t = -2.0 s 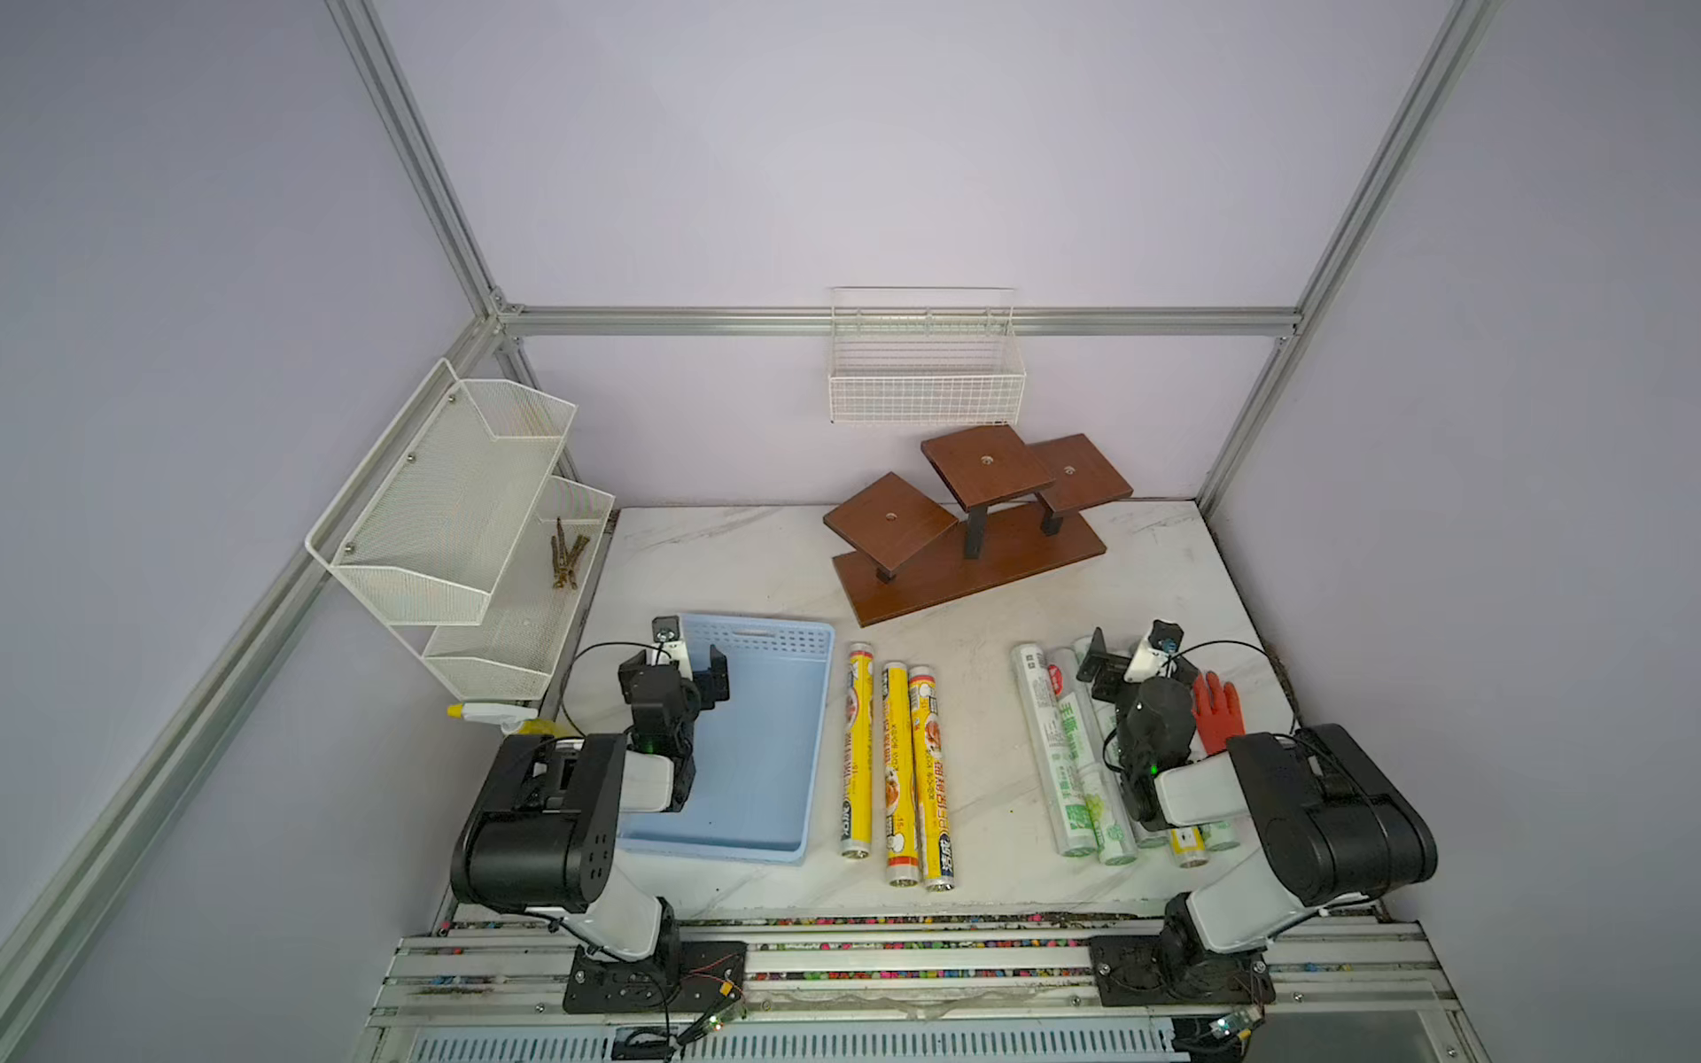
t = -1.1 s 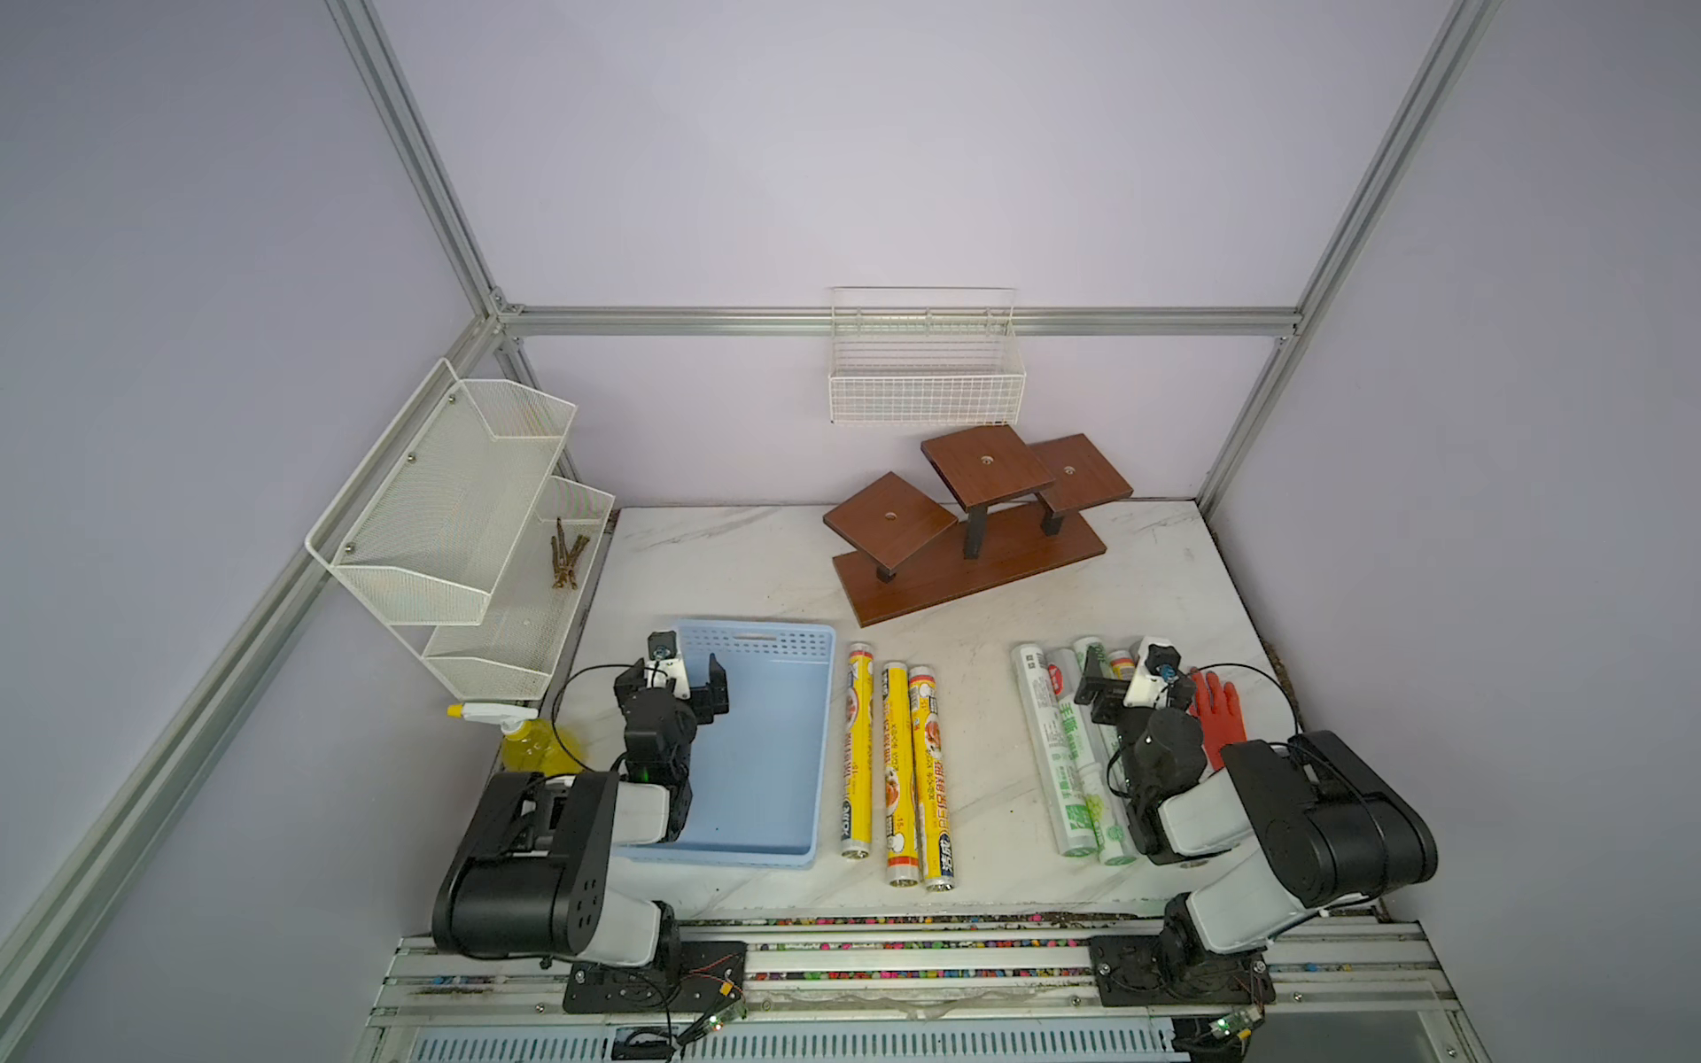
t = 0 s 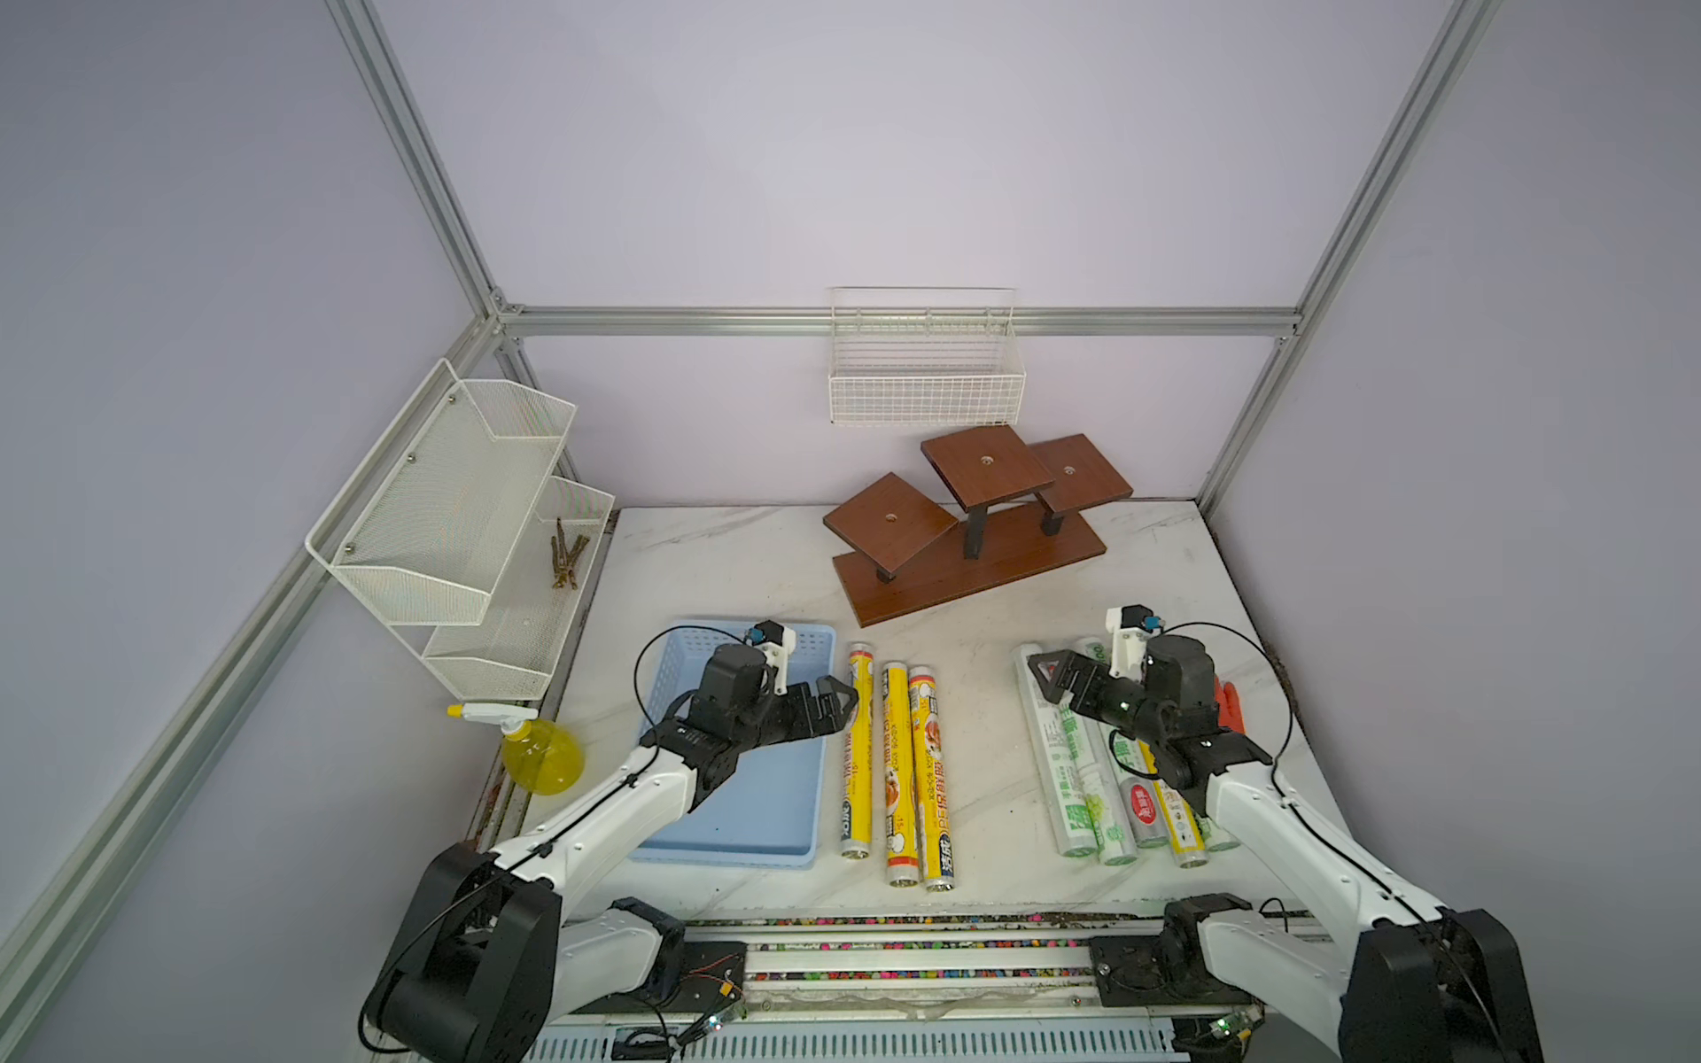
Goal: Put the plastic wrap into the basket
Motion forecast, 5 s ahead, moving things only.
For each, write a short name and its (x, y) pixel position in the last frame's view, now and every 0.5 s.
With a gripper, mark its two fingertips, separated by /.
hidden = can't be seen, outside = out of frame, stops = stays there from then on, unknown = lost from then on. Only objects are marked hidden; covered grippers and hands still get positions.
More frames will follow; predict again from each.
blue plastic basket: (734, 739) (775, 733) (817, 738) (853, 751) (861, 750) (861, 749) (861, 749) (861, 749) (861, 749) (853, 752) (835, 755)
yellow plastic wrap roll: (858, 749) (889, 749) (924, 753) (960, 755) (967, 755) (967, 755) (967, 755) (967, 755) (967, 755) (960, 755) (941, 757)
yellow plastic wrap roll: (898, 773) (917, 773) (950, 774) (984, 776) (991, 776) (991, 776) (991, 776) (991, 776) (991, 776) (989, 776) (969, 778)
yellow plastic wrap roll: (930, 776) (951, 776) (985, 777) (1016, 779) (1020, 779) (1021, 779) (1021, 779) (1021, 779) (1021, 779) (1015, 779) (998, 779)
robot's left gripper: (804, 707)/(855, 695) (865, 720)/(921, 712) (910, 740)/(968, 729) (941, 748)/(996, 726) (942, 728)/(1001, 712) (927, 709)/(990, 703) (916, 692)/(982, 691) stops
robot's right gripper: (1032, 660)/(1076, 677) (1049, 682)/(1101, 704) (1063, 690)/(1115, 711) (1075, 701)/(1121, 721) (1179, 682)/(1212, 710) (1166, 700)/(1199, 725) (1167, 689)/(1204, 715) (1156, 687)/(1183, 705) (1130, 703)/(1159, 716) (1119, 697)/(1155, 711) (1107, 698)/(1139, 709)

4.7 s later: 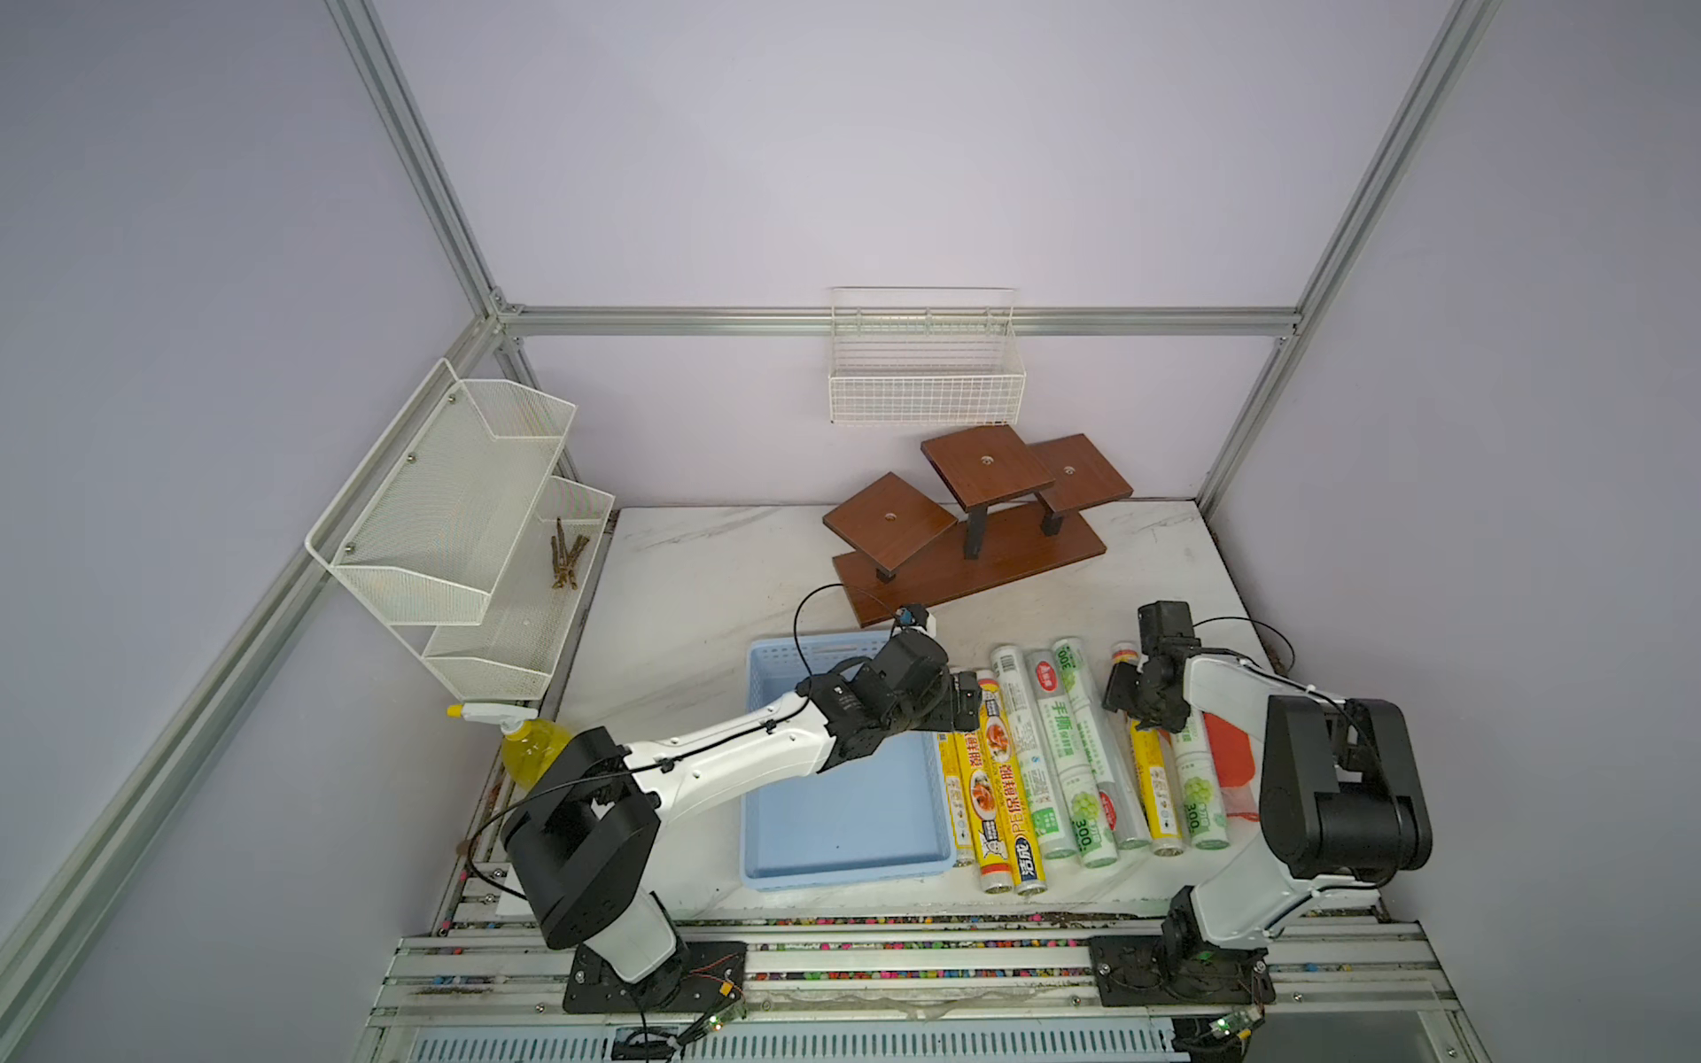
yellow plastic wrap roll: (978, 779) (961, 777) (947, 776) (941, 776) (941, 776) (951, 776) (975, 777) (987, 779) stops
yellow plastic wrap roll: (1007, 779) (991, 779) (978, 779) (973, 779) (973, 779) (983, 779) (1007, 780) (1021, 781) stops
yellow plastic wrap roll: (1145, 749) (1137, 741) (1133, 723) (1121, 689) (1041, 673) (919, 700) (853, 736) (823, 760) (799, 772) (778, 768) (776, 757)
white and green plastic wrap roll: (1031, 749) (1018, 749) (1008, 749) (1005, 749) (1005, 749) (1017, 750) (1046, 753) (1069, 756) stops
white and green plastic wrap roll: (1068, 755) (1055, 755) (1045, 755) (1042, 755) (1042, 755) (1055, 756) (1089, 760) (1114, 763) stops
white and green plastic wrap roll: (1098, 741) (1088, 740) (1078, 739) (1074, 739) (1074, 739) (1088, 741) (1123, 745) (1148, 747) stops
robot's left gripper: (915, 693)/(981, 695) (903, 690)/(970, 694) (830, 676)/(901, 678) (717, 691)/(789, 673) (696, 738)/(755, 703) (734, 739)/(784, 704) (749, 754)/(794, 714) (759, 762)/(802, 723) (751, 777)/(799, 737) stops
robot's right gripper: (1109, 700)/(1148, 714) (1103, 700)/(1133, 709) (1128, 662)/(1158, 670) (1122, 641)/(1152, 649) (1016, 621)/(1036, 627) (892, 641)/(906, 648) (831, 688)/(848, 697) (807, 705)/(826, 713) (791, 721)/(817, 733) (779, 711)/(797, 721) (783, 696)/(804, 706)

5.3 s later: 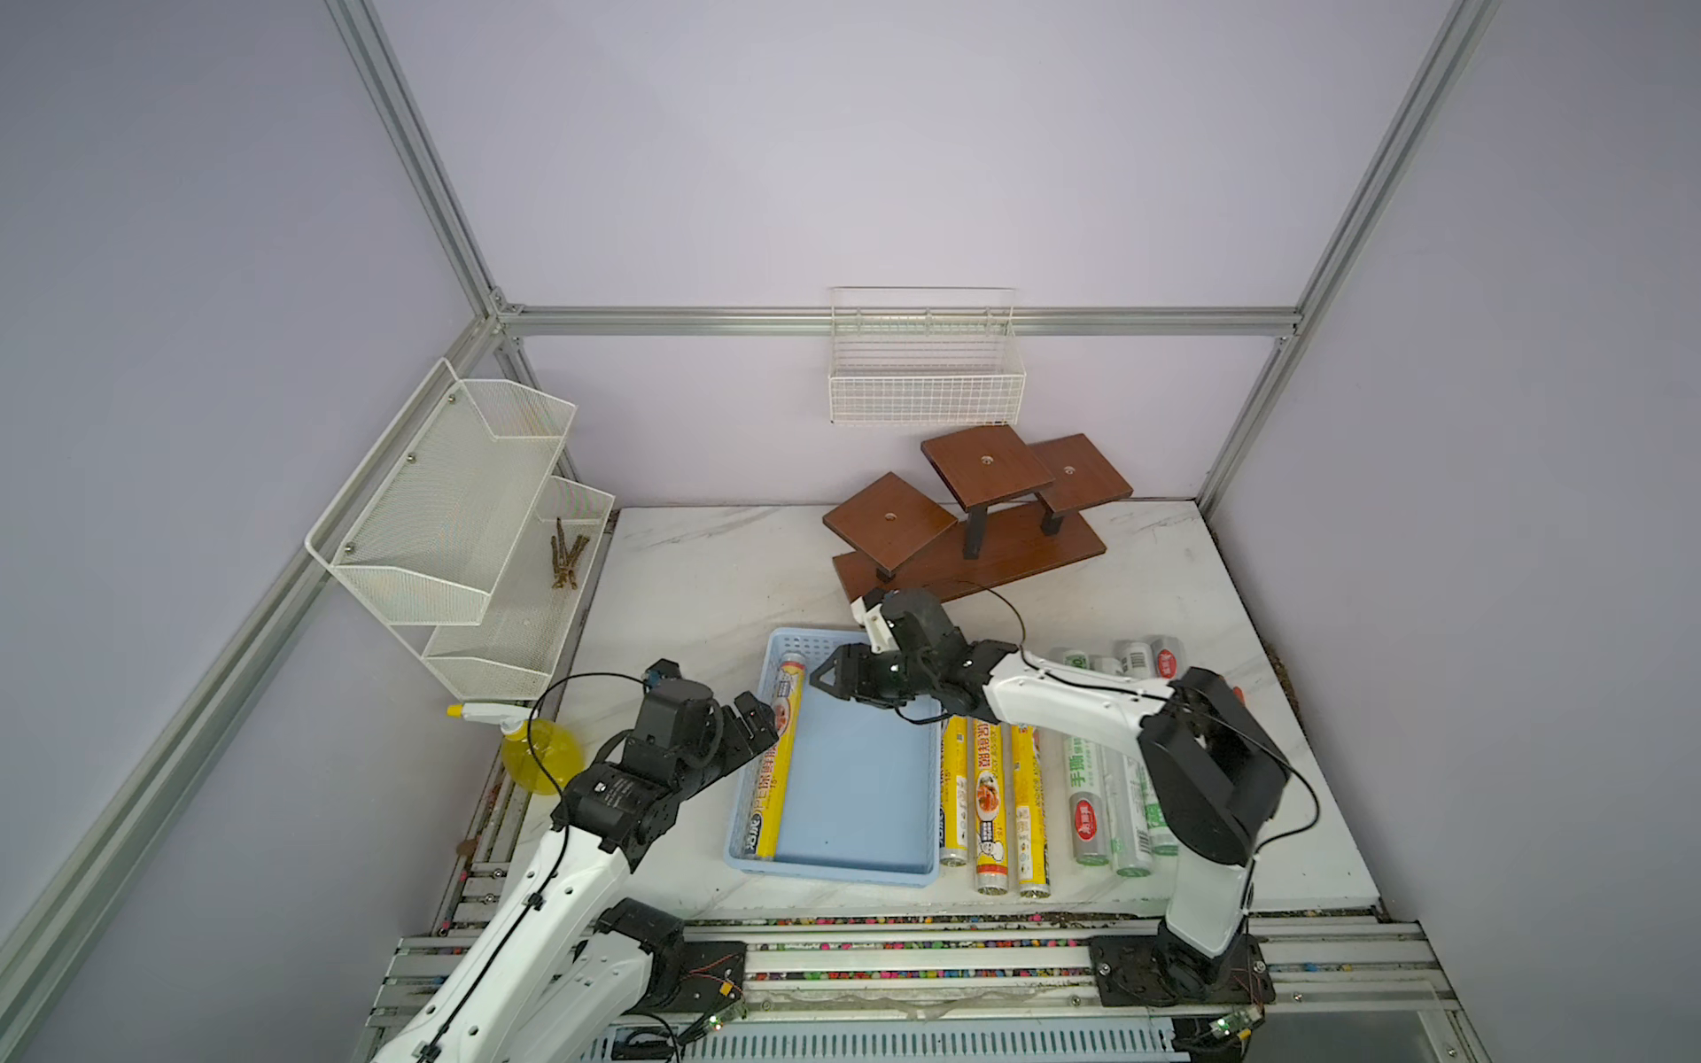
white and green plastic wrap roll: (1082, 757) (1082, 757) (1080, 757) (1071, 757) (1073, 751) (1075, 745) (1068, 726) (1006, 716) (938, 723) (898, 736) (866, 749)
robot's left gripper: (714, 750)/(772, 713) (829, 714)/(894, 705) (912, 717)/(978, 724) (923, 714)/(988, 723) (925, 715)/(990, 725) (929, 709)/(995, 718) (905, 697)/(973, 707) (847, 694)/(918, 701) (747, 710)/(818, 698) (753, 789)/(808, 759) (780, 797)/(835, 769)
robot's right gripper: (813, 678)/(838, 685) (1063, 643)/(1095, 656) (1066, 708)/(1100, 718) (1053, 735)/(1088, 742) (1040, 745)/(1081, 751) (1046, 745)/(1080, 750) (1049, 707)/(1084, 714) (977, 703)/(1004, 712) (904, 702)/(929, 714) (848, 728)/(875, 738) (838, 739)/(866, 747)

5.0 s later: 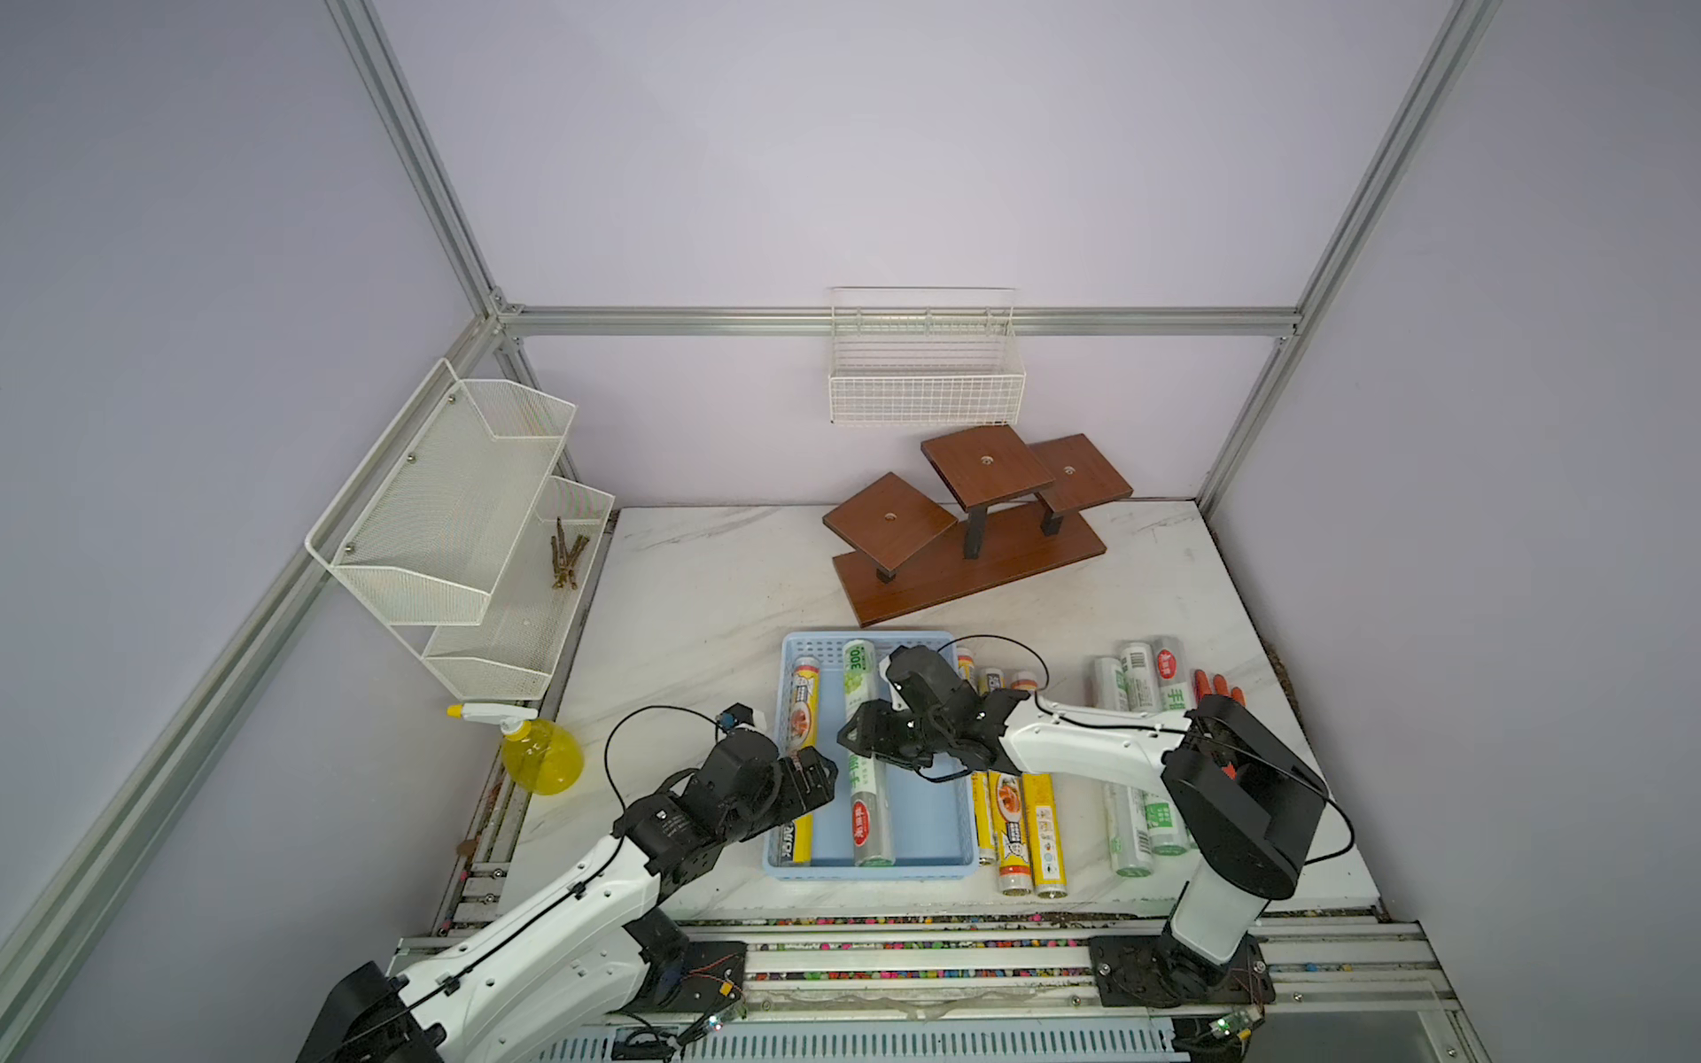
yellow plastic wrap roll: (1039, 781) (1056, 782) (1072, 783) (1082, 784) (1082, 784) (1082, 784) (1082, 784) (1081, 784) (1072, 784) (1049, 782) (1041, 781)
robot's left gripper: (780, 797)/(835, 769) (763, 775)/(824, 748) (765, 759)/(827, 737) (767, 755)/(830, 735) (786, 729)/(847, 715) (894, 703)/(959, 706) (963, 719)/(1034, 740) (963, 721)/(1033, 742) (956, 721)/(1026, 743) (947, 716)/(1018, 738) (937, 715)/(1008, 735)
robot's right gripper: (838, 739)/(866, 747) (831, 750)/(858, 760) (825, 746)/(853, 759) (819, 742)/(848, 755) (862, 689)/(905, 701) (1078, 654)/(1126, 676) (1093, 718)/(1140, 741) (1102, 730)/(1143, 747) (1087, 740)/(1128, 757) (1072, 743)/(1117, 756) (1066, 737)/(1103, 747)

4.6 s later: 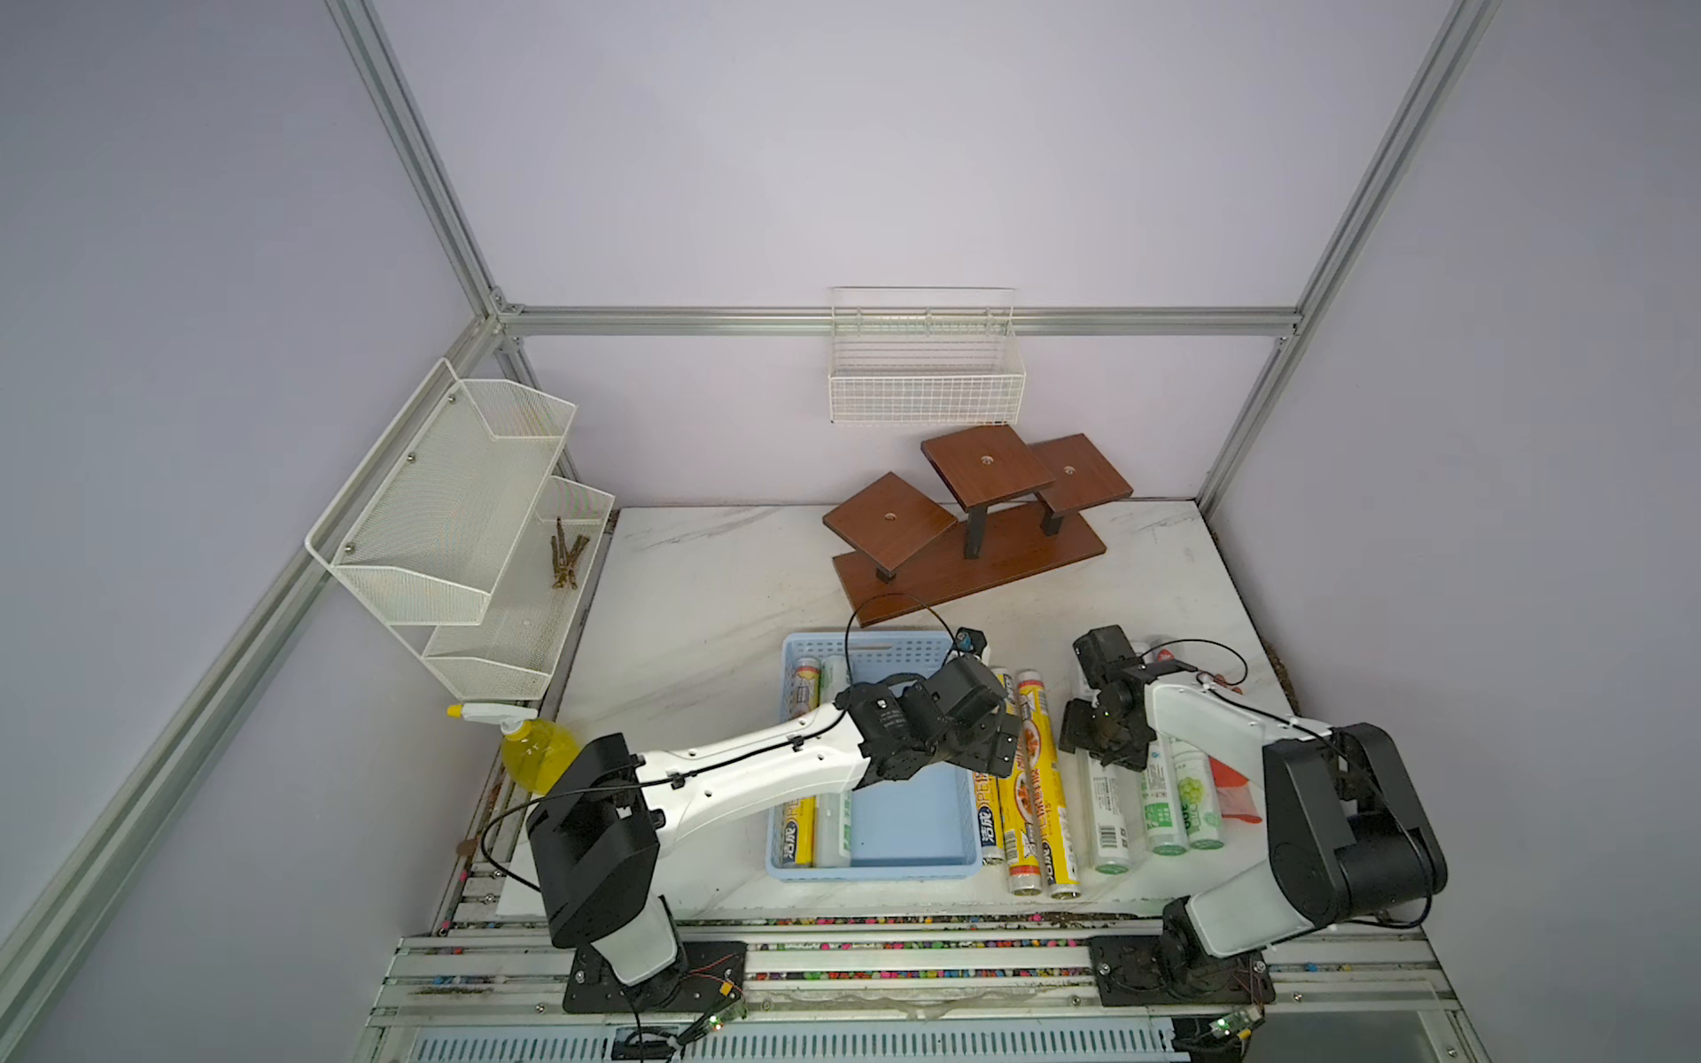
white and green plastic wrap roll: (1100, 760) (1096, 759) (1096, 750) (1091, 724) (1021, 715) (933, 729) (897, 742) (880, 747) (879, 750) stops
robot's left gripper: (943, 717)/(1014, 739) (937, 714)/(1008, 734) (932, 712)/(1003, 729) (902, 703)/(974, 717) (855, 694)/(928, 701) (799, 707)/(873, 709) (784, 722)/(856, 721) (777, 735)/(846, 731) (788, 736)/(856, 733) stops
robot's right gripper: (1070, 743)/(1114, 756) (1066, 737)/(1101, 745) (1082, 734)/(1118, 742) (1081, 691)/(1118, 699) (977, 681)/(1006, 687) (904, 691)/(929, 700) (870, 718)/(896, 729) (850, 706)/(876, 717) (851, 726)/(878, 736) stops

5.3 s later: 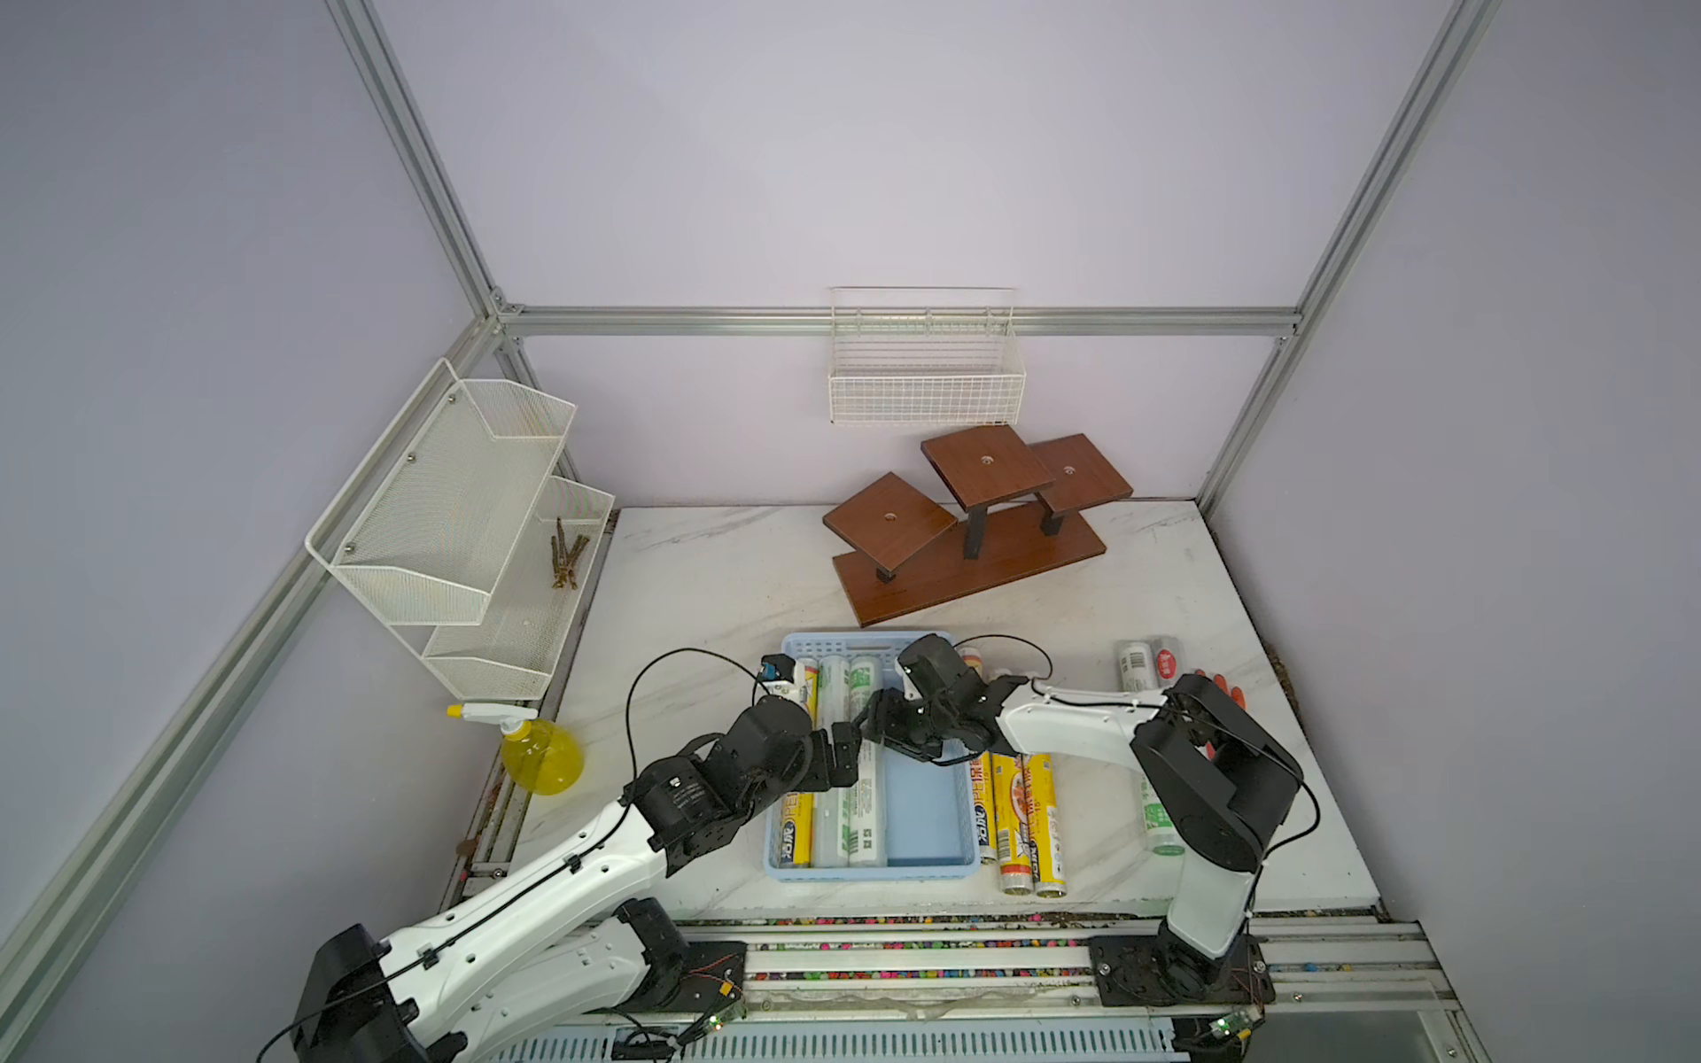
white and green plastic wrap roll: (1151, 747) (1151, 747) (1151, 747) (1151, 747) (1140, 744) (1114, 733) (1097, 726) (1100, 724) (1111, 722) (1101, 703) (1037, 697)
robot's left gripper: (792, 738)/(860, 736) (815, 726)/(880, 725) (935, 694)/(1001, 708) (1020, 718)/(1088, 747) (1024, 717)/(1092, 746) (1015, 722)/(1083, 751) (997, 721)/(1065, 749) (994, 719)/(1062, 746) (978, 714)/(1046, 739) (956, 707)/(1026, 729) (892, 698)/(964, 713)
robot's right gripper: (851, 729)/(881, 741) (876, 700)/(908, 712) (1098, 653)/(1137, 672) (1125, 710)/(1164, 731) (1123, 713)/(1163, 735) (1088, 725)/(1129, 740) (1075, 723)/(1115, 737) (1082, 724)/(1116, 735) (1097, 711)/(1132, 723) (1076, 693)/(1110, 705) (1013, 690)/(1042, 700)

